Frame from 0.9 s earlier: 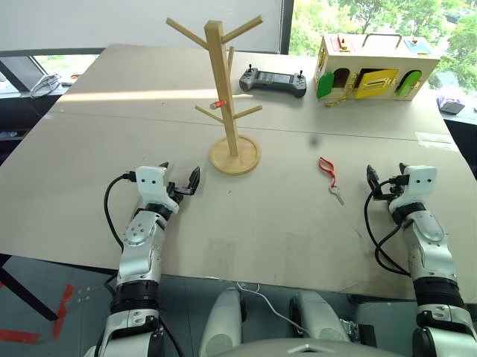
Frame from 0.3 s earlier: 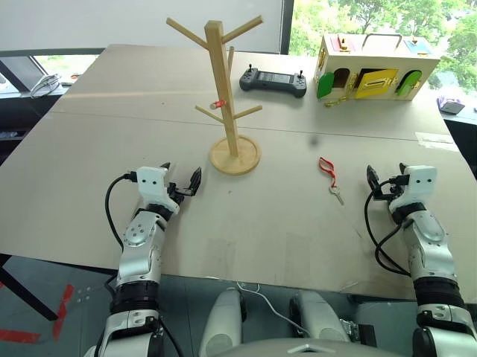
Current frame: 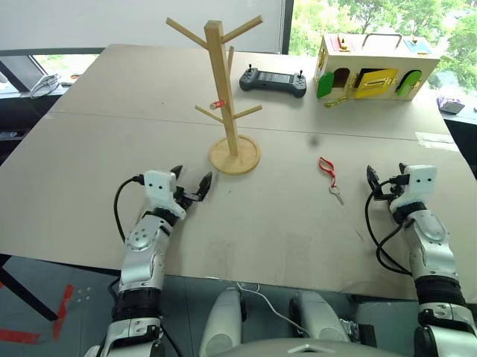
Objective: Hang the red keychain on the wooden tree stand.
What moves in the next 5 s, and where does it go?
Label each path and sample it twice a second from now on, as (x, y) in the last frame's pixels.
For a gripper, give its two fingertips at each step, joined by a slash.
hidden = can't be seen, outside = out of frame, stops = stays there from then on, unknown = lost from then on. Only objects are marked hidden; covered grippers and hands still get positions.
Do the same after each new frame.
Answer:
red keychain with key: (331, 178) (331, 178) (331, 178) (331, 178) (331, 178) (324, 172) (288, 147) (253, 122) (229, 108) (225, 107) (223, 114)
left gripper: (182, 165)/(211, 172) (227, 185)/(249, 207) (244, 192)/(264, 220) (243, 191)/(263, 219) (242, 190)/(262, 218) (235, 185)/(255, 212) (202, 156)/(225, 181) (169, 127)/(194, 151) (151, 111)/(177, 134) stops
right gripper: (369, 165)/(400, 163) (332, 158)/(365, 157) (316, 164)/(350, 163) (316, 172)/(349, 171) (317, 174)/(344, 172) (322, 168)/(327, 166) (290, 145)/(294, 142) (258, 122)/(262, 117) (235, 109)/(239, 103) (231, 107)/(234, 101) (228, 112)/(246, 86)

